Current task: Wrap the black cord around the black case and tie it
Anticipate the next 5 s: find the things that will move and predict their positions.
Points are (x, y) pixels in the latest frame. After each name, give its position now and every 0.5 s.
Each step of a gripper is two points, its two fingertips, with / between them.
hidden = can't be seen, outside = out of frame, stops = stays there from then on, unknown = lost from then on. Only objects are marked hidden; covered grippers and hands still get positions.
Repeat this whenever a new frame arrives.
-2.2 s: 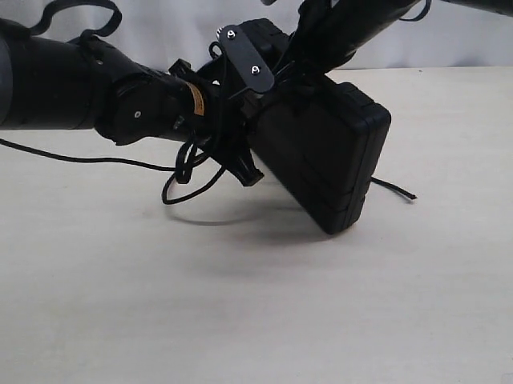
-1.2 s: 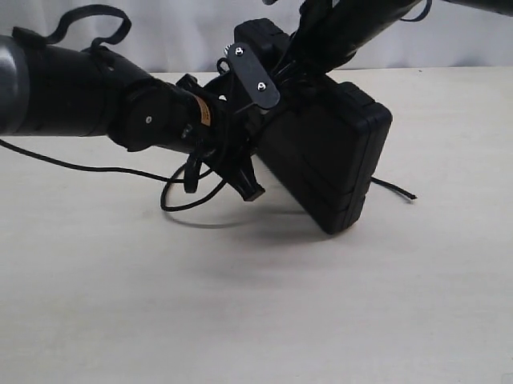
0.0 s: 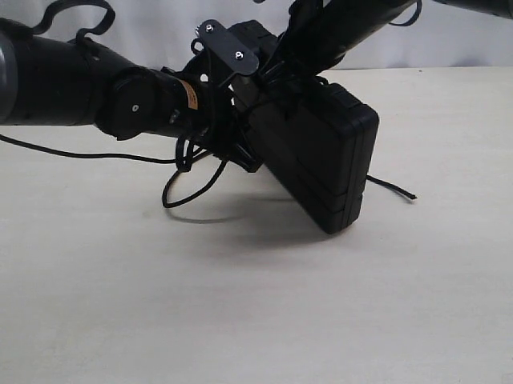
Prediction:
black plastic case: (302, 129) (302, 129) (301, 129) (303, 130) (311, 131) (318, 133) stops
black cord: (265, 144) (266, 143) (268, 142) (270, 142) (271, 142) (272, 142) (273, 142) (273, 142) (273, 142) (275, 143) (288, 143)
robot's left gripper: (242, 126)/(248, 132) (246, 120)/(252, 126) (247, 117)/(254, 123) (251, 114)/(257, 120) (248, 120)/(254, 127) (250, 117)/(256, 124) (251, 114)/(258, 120) (252, 113)/(258, 120) (249, 118)/(256, 124) (249, 120)/(256, 126) (285, 122)/(292, 128)
robot's right gripper: (274, 93)/(286, 84) (258, 101)/(277, 87) (251, 109)/(284, 84) (255, 110)/(293, 78) (253, 124)/(289, 87) (275, 101)/(316, 61) (415, 40)/(450, 42) (391, 48)/(426, 37) (392, 129)/(416, 90) (370, 131)/(394, 94) (361, 133)/(386, 98)

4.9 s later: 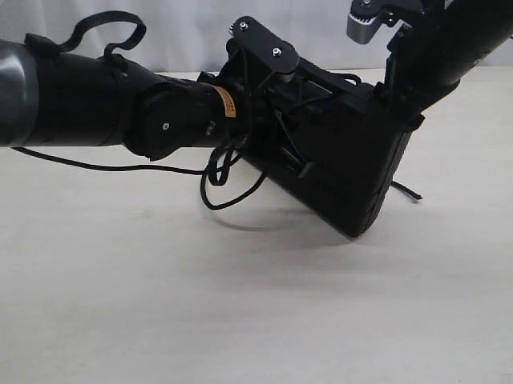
black plastic case: (320, 136) (317, 135) (315, 135) (314, 134) (314, 134) (314, 134) (314, 134) (314, 134) (312, 136) (249, 219) (232, 243)
black cord: (287, 144) (290, 141) (290, 139) (290, 138) (290, 138) (290, 139) (293, 136) (296, 133) (297, 130) (281, 189) (277, 212)
robot's left gripper: (285, 123)/(292, 129) (294, 110)/(302, 116) (285, 91)/(300, 101) (264, 51)/(296, 78) (235, 133)/(256, 165) (244, 150)/(262, 181) (269, 154)/(270, 156) (287, 127)/(288, 128) (268, 107)/(297, 150) (210, 0)/(254, 52) (191, 117)/(219, 172)
robot's right gripper: (362, 133)/(386, 98) (354, 136)/(378, 99) (354, 136)/(378, 98) (353, 136)/(377, 99) (353, 136)/(376, 99) (353, 136)/(376, 99) (353, 136)/(376, 99) (353, 136)/(376, 99) (352, 136)/(376, 99) (304, 195)/(319, 147) (352, 141)/(397, 107)

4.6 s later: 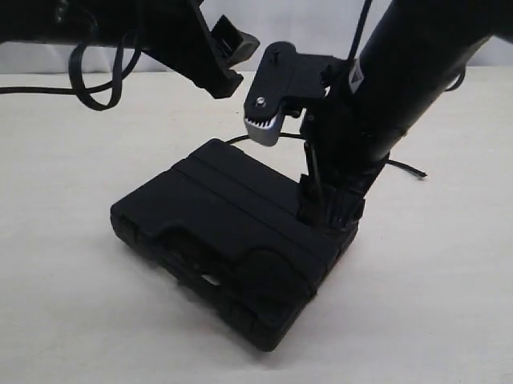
black plastic case: (233, 239) (232, 244) (232, 245) (253, 237) (281, 226) (281, 226) (281, 226) (281, 226) (281, 226) (283, 231) (296, 252)
black cord: (277, 204) (277, 214) (277, 216) (279, 194) (282, 166) (281, 167) (280, 168) (275, 164) (272, 155) (282, 155) (297, 168)
robot's left gripper: outside/(249, 50) (220, 169)/(233, 229) (269, 237)/(264, 296) (277, 245)/(277, 246) (272, 132)/(272, 134) (258, 132)/(258, 134) (259, 132)/(259, 134) (258, 159)/(258, 161) (264, 117)/(265, 118) (264, 121)/(265, 122) (264, 136)/(264, 137)
robot's right gripper: (304, 217)/(318, 164) (381, 126)/(432, 100) (368, 100)/(419, 91) (374, 104)/(410, 95) (394, 126)/(428, 118) (402, 157)/(439, 146) (379, 163)/(396, 157) (358, 154)/(360, 154) (309, 99)/(310, 100) (422, 121)/(425, 121) outside

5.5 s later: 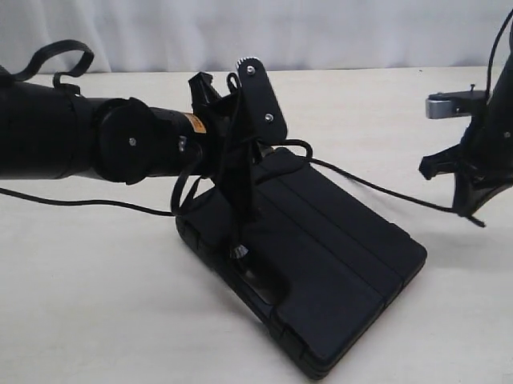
black cord: (295, 178) (298, 190) (300, 202) (299, 204) (296, 204) (295, 204) (305, 202) (310, 201) (312, 200) (309, 194) (301, 181)
robot's left gripper: (271, 150)/(271, 152) (317, 181)/(318, 182) (326, 184)/(327, 186) (330, 174)/(330, 176) (317, 171)/(317, 173) (311, 158)/(311, 160) (311, 174)/(311, 175) (310, 177)/(311, 178) (310, 181)/(311, 182) (312, 183)/(312, 184) (315, 194)/(315, 195)
robot's right gripper: (459, 214)/(462, 214) (470, 245)/(473, 245) (334, 177)/(336, 178) (330, 162)/(332, 164) (328, 167)/(330, 168) (326, 171)/(330, 173) (315, 167)/(340, 178) (403, 148)/(438, 147) (370, 188)/(399, 186) (359, 205)/(363, 204) (331, 149)/(334, 150)

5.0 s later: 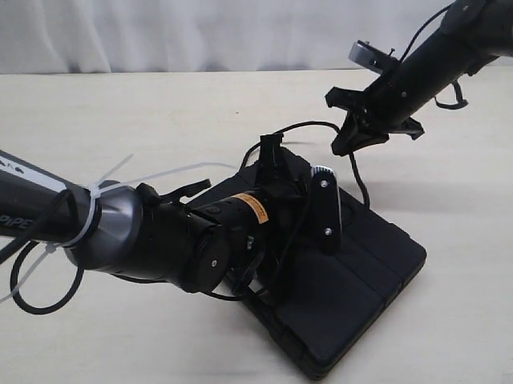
black cord: (301, 181) (297, 181) (294, 181) (292, 182) (291, 186) (292, 189) (293, 190) (293, 189) (298, 192) stops
robot's left gripper: (315, 193)/(315, 195) (319, 180)/(320, 182) (316, 170)/(316, 172) (308, 153)/(309, 154) (307, 147)/(315, 191) (332, 150)/(338, 206) (355, 198)/(355, 261) (327, 139)/(333, 197) (294, 112)/(307, 166) (268, 95)/(283, 145) (324, 136)/(336, 177)
robot's right gripper: (333, 152)/(336, 153) (315, 132)/(318, 134) (309, 137)/(311, 138) (309, 158)/(311, 160) (308, 171)/(310, 172) (302, 170)/(304, 171) stops

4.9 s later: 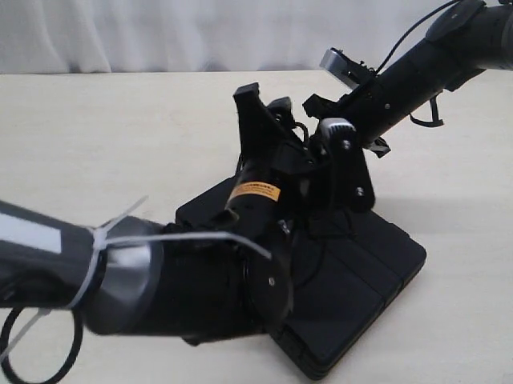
black cord: (298, 192) (298, 188) (298, 188) (297, 188) (295, 188) (295, 190) (292, 188) (286, 182) (280, 177) stops
robot's left gripper: (289, 102)/(306, 148) (364, 219)/(365, 265) (368, 191)/(358, 228) (351, 194)/(350, 196) (347, 186)/(346, 188) (353, 143)/(354, 145) (364, 133)/(364, 135) (364, 61)/(365, 64) (367, 74)/(368, 77) stops
robot's right gripper: (300, 169)/(302, 170) (299, 168)/(301, 169) (299, 168)/(301, 169) (297, 163)/(303, 166) (302, 146)/(329, 152) (349, 136)/(382, 134) (358, 121)/(394, 121) (333, 150)/(364, 152) (296, 124)/(322, 122) (293, 126)/(324, 118) (350, 135)/(383, 137)

